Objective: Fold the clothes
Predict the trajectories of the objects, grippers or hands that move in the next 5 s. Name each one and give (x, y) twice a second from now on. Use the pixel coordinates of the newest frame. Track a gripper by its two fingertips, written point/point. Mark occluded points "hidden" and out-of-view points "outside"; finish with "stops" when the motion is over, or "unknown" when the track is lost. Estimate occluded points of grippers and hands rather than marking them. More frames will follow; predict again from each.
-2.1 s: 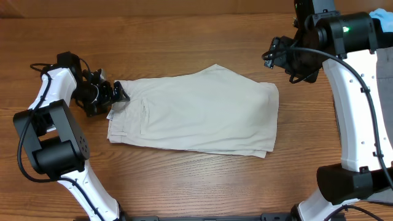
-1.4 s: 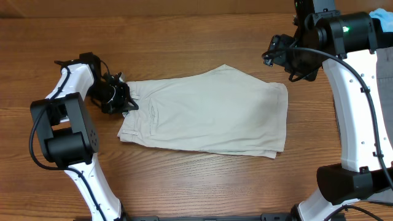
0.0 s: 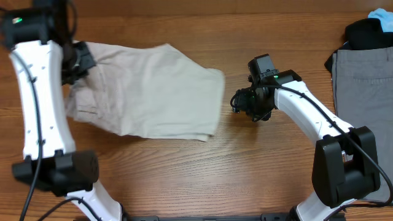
beige shorts: (145, 92) (135, 96) (160, 93) (168, 97) (173, 99) (173, 98) (173, 97) (173, 96) (169, 98) (164, 101) (163, 101)
robot's left gripper: (79, 79)/(80, 78) (87, 77)/(89, 77) (133, 65)/(135, 65) (157, 72)/(159, 71) (168, 71)/(174, 71) (177, 74)/(184, 74) (150, 73)/(164, 72) (153, 90)/(153, 90) (148, 115)/(149, 114) (138, 121)/(139, 121) (134, 111)/(147, 107)
robot's right gripper: (233, 109)/(250, 114) (222, 107)/(240, 112) (219, 104)/(229, 107) (214, 110)/(222, 112) (212, 110)/(217, 112) (211, 110)/(216, 112) (240, 90)/(244, 93) (203, 94)/(203, 94) (203, 119)/(203, 119) (221, 122)/(221, 122) (197, 100)/(199, 101)

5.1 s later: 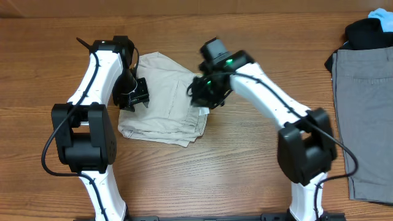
robot's left gripper: (135, 110)/(147, 107) (138, 113)/(141, 112) (132, 124)/(132, 124) (128, 90)/(129, 90) (150, 76)/(150, 76) (139, 89)/(142, 89) (128, 81)/(128, 81) (105, 84)/(134, 74) (107, 99)/(136, 92) (116, 98)/(142, 93) (121, 99)/(141, 94)
robot's right gripper: (190, 106)/(192, 106) (187, 129)/(187, 129) (208, 130)/(208, 130) (205, 94)/(207, 94) (192, 82)/(192, 82) (198, 93)/(198, 94) (224, 95)/(224, 95) (225, 75)/(255, 86) (244, 75)/(277, 84) (245, 72)/(277, 81) (244, 71)/(277, 80)

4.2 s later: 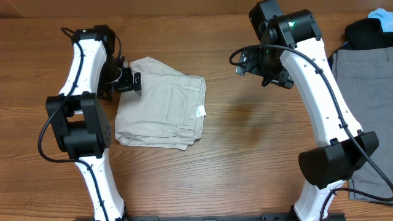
beige shorts: (160, 106) (160, 105) (161, 105) (140, 100) (87, 88) (69, 81) (86, 69) (86, 69) (61, 83) (62, 71) (74, 51)
robot's left gripper: (114, 100)/(141, 95) (115, 99)/(140, 95) (127, 100)/(143, 96) (137, 91)/(138, 91) (68, 96)/(68, 95) (51, 111)/(51, 110) (82, 88)/(82, 88) (79, 94)/(78, 94) (43, 116)/(42, 115) (61, 95)/(60, 93) (70, 81)/(69, 77)

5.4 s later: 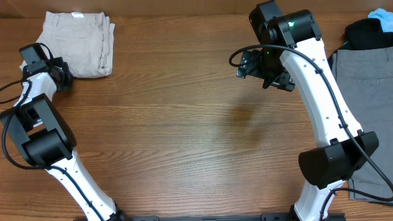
robot's left gripper: (68, 74)/(67, 70) (70, 77)/(64, 51) (76, 98)/(74, 72) (55, 92)/(64, 60) (79, 120)/(103, 100) (110, 162)/(147, 167) stops
robot's right gripper: (246, 78)/(279, 87) (246, 78)/(279, 87) (246, 78)/(278, 87) (258, 71)/(294, 83) (305, 128)/(343, 141) (355, 164)/(388, 183) (357, 163)/(389, 182) (357, 163)/(389, 182) (366, 163)/outside (354, 130)/(380, 156) (295, 115)/(317, 122)

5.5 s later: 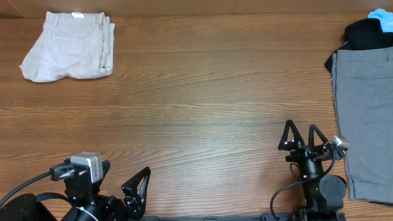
robot's left gripper: (111, 163)/(149, 169) (111, 163)/(149, 169) (111, 163)/(148, 169) (111, 163)/(149, 169) (111, 163)/(148, 169) (111, 163)/(148, 169) (116, 134)/(152, 152) (117, 123)/(150, 131) (106, 126)/(139, 127) (103, 130)/(137, 130) (103, 130)/(136, 130)
robot's right gripper: (288, 121)/(311, 126) (291, 122)/(319, 126) (289, 123)/(322, 125) stops

